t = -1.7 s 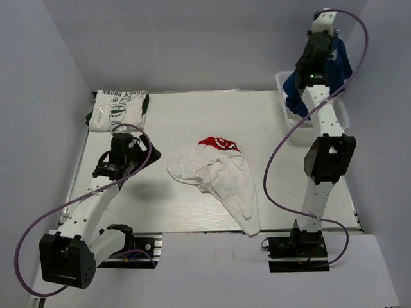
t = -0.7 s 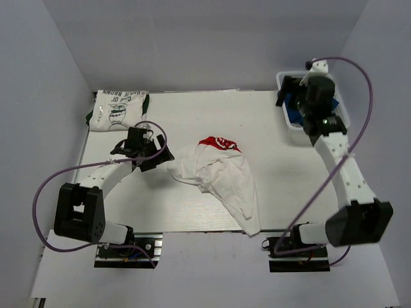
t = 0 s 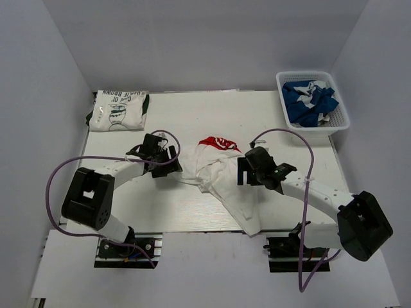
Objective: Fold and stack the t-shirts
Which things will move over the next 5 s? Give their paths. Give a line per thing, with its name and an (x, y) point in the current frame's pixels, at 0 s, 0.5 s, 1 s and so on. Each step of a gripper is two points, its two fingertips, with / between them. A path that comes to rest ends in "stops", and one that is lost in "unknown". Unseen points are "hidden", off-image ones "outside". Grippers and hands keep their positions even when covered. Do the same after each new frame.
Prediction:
white t-shirt with red print: (220, 176) (222, 165) (214, 144) (201, 138) (196, 161) (196, 187) (196, 185) (196, 185) (199, 183) (202, 182) (202, 182)
robot's left gripper: (167, 174)/(182, 170) (178, 160)/(178, 160) (146, 111)/(146, 111) (78, 94)/(78, 94) (95, 59)/(95, 59) (145, 126)/(164, 120) (143, 149)/(163, 141) (147, 177)/(166, 169) (145, 172)/(164, 164) (148, 173)/(167, 165) (158, 154)/(177, 149)
robot's right gripper: (239, 179)/(259, 178) (250, 166)/(250, 166) (276, 117)/(276, 117) (320, 90)/(320, 90) (291, 82)/(291, 82) (243, 134)/(263, 133) (236, 159)/(255, 158) (241, 166)/(241, 166) (282, 158)/(282, 158) (277, 156)/(298, 157) (247, 170)/(265, 170)

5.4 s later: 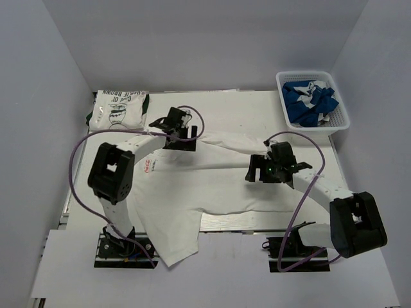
white t-shirt with red print: (202, 182) (202, 182) (202, 180) (202, 179) (202, 179) (202, 179) (202, 179) (201, 176) (200, 173) stops
robot's left gripper: (174, 148)/(193, 149) (169, 140)/(186, 142) (175, 118)/(175, 118) (177, 90)/(192, 102) (153, 129)/(174, 128) (149, 145)/(169, 139) (156, 136)/(166, 133) (170, 109)/(170, 109) (160, 106)/(172, 93) (150, 100)/(167, 88) (162, 151)/(180, 142)
robot's right gripper: (246, 178)/(263, 178) (246, 179)/(263, 180) (246, 175)/(263, 177) (246, 174)/(262, 177) (245, 174)/(262, 176) (245, 174)/(261, 176) (244, 172)/(261, 175) (243, 170)/(260, 172) (245, 171)/(263, 173) (253, 159)/(272, 161) (232, 147)/(249, 149)

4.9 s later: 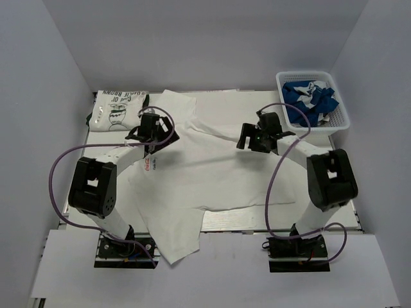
white t-shirt with red print: (200, 173) (202, 170) (202, 169) (202, 169) (203, 168) (205, 166) (205, 166) (209, 150) (211, 140) stops
robot's left gripper: (161, 146)/(178, 136) (162, 160)/(180, 152) (162, 157)/(180, 151) (160, 151)/(178, 144) (159, 159)/(177, 153) (161, 150)/(179, 144) (154, 142)/(173, 136) (157, 143)/(175, 138) (165, 119)/(183, 116) (153, 149)/(173, 142) (160, 209)/(175, 199)
robot's right gripper: (237, 146)/(254, 148) (226, 117)/(242, 120) (242, 98)/(258, 101) (235, 126)/(251, 125) (245, 116)/(262, 116) (236, 111)/(253, 108) (250, 149)/(269, 149) (252, 153)/(271, 155) (251, 132)/(269, 133) (252, 141)/(271, 144) (259, 151)/(277, 157)

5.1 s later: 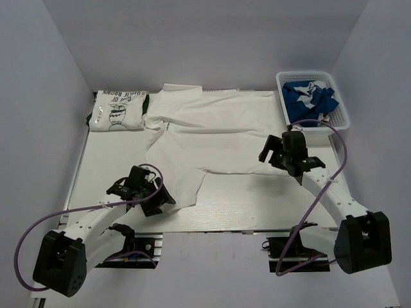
white t-shirt with red print: (212, 139) (212, 140) (211, 141) (210, 143) (209, 144) (212, 141) (213, 140) (213, 139) (214, 133) (214, 128) (214, 127)
robot's left gripper: (161, 211)/(175, 202) (169, 212)/(169, 212) (168, 218)/(168, 218) (168, 223)/(168, 223) (172, 213)/(172, 213) (183, 165)/(183, 165) (181, 166)/(181, 166) (181, 163)/(181, 163) (176, 135)/(176, 135) (170, 113)/(173, 111) (161, 120)/(178, 112)
robot's right gripper: (260, 155)/(279, 162) (275, 165)/(293, 174) (275, 176)/(293, 186) (283, 182)/(283, 182) (284, 185)/(284, 185) (281, 173)/(289, 177) (283, 179)/(296, 188) (288, 181)/(289, 181) (286, 156)/(286, 156) (285, 136)/(289, 139) (268, 132)/(287, 139)

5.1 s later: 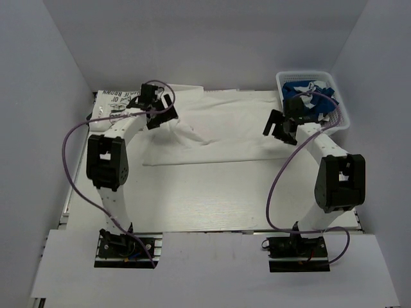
white t-shirt with red print: (214, 127) (214, 127) (214, 127) (212, 128) (210, 136) (207, 152) (204, 168) (204, 173) stops
robot's left gripper: (160, 125)/(177, 117) (159, 159)/(176, 151) (159, 160)/(175, 151) (156, 166)/(173, 157) (151, 157)/(169, 148) (156, 155)/(173, 147) (148, 196)/(165, 184) (149, 156)/(167, 144) (152, 110)/(170, 104) (155, 114)/(169, 110) (163, 110)/(163, 110)
robot's right gripper: (266, 134)/(284, 141) (211, 147)/(227, 144) (176, 135)/(190, 137) (199, 117)/(212, 125) (238, 123)/(255, 129) (255, 146)/(273, 152) (259, 178)/(276, 187) (264, 150)/(283, 157) (257, 132)/(276, 137) (258, 133)/(277, 137) (257, 130)/(276, 134)

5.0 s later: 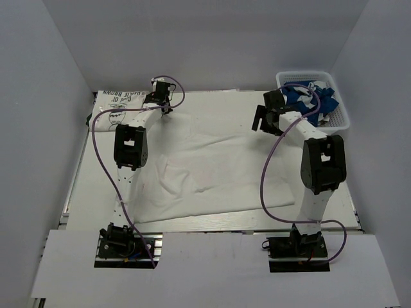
white t-shirt with red print: (204, 172) (204, 172) (204, 172) (204, 172) (206, 175) (210, 182) (211, 185) stops
robot's left gripper: (163, 110)/(163, 110) (160, 116)/(160, 116) (159, 111)/(159, 111) (158, 115)/(158, 115) (156, 135)/(156, 135) (152, 158)/(152, 158) (141, 181)/(141, 181) (135, 201)/(149, 185) (142, 183)/(159, 168) (154, 182)/(172, 171) (171, 188)/(189, 181)
robot's right gripper: (257, 130)/(276, 134) (259, 125)/(276, 129) (261, 129)/(274, 132) (268, 132)/(268, 132) (272, 131)/(272, 131) (281, 138)/(281, 138) (289, 148)/(289, 148) (283, 163)/(299, 171) (273, 149)/(291, 157) (252, 160)/(269, 164) (251, 164)/(269, 168)

